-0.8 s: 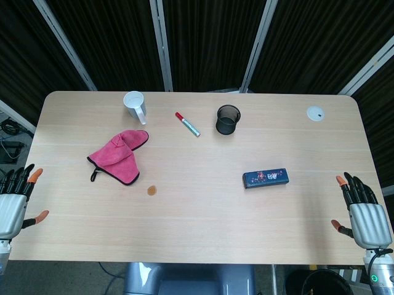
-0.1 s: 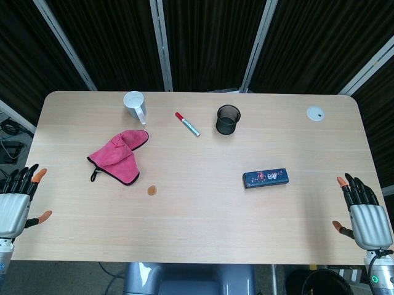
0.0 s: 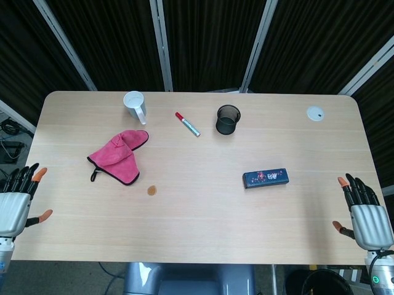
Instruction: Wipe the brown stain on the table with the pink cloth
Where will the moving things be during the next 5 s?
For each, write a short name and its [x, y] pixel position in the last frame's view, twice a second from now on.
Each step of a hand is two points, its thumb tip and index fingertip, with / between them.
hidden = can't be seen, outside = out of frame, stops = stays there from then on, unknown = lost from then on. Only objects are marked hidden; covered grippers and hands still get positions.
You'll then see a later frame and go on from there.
pink cloth: [119, 156] [119, 156] [119, 156] [119, 156] [119, 156] [119, 163] [141, 174] [158, 189] [160, 213] [137, 197] [126, 179]
left hand: [52, 210]/[46, 168] [64, 191]/[61, 148] [87, 165]/[87, 127] [115, 159]/[118, 126] [124, 163]/[125, 135] [123, 163]/[126, 148] [141, 174]/[144, 160] [156, 189]/[161, 176] [161, 211]/[167, 199] [136, 195]/[142, 183] [123, 178]/[127, 165]
right hand: [333, 222]/[339, 178] [337, 222]/[344, 177] [336, 220]/[342, 176] [336, 219]/[343, 175] [340, 219]/[348, 175] [338, 219]/[345, 176] [337, 219]/[344, 176] [336, 219]/[344, 177] [336, 219]/[343, 177] [334, 220]/[340, 178] [331, 220]/[336, 178]

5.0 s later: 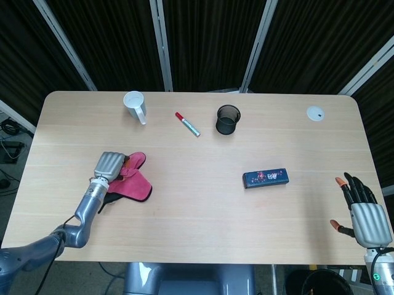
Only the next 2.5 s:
pink cloth: [126, 179] [147, 191] [157, 194] [132, 168] [125, 159] [126, 161]
left hand: [123, 178]/[127, 165] [146, 189]/[151, 177] [157, 193]/[161, 180] [129, 168]/[130, 154] [117, 162]/[114, 135] [108, 168]/[102, 127]
right hand: [331, 220]/[336, 178] [334, 221]/[340, 179] [336, 222]/[342, 179] [330, 221]/[334, 179] [325, 221]/[328, 178] [324, 221]/[326, 178]

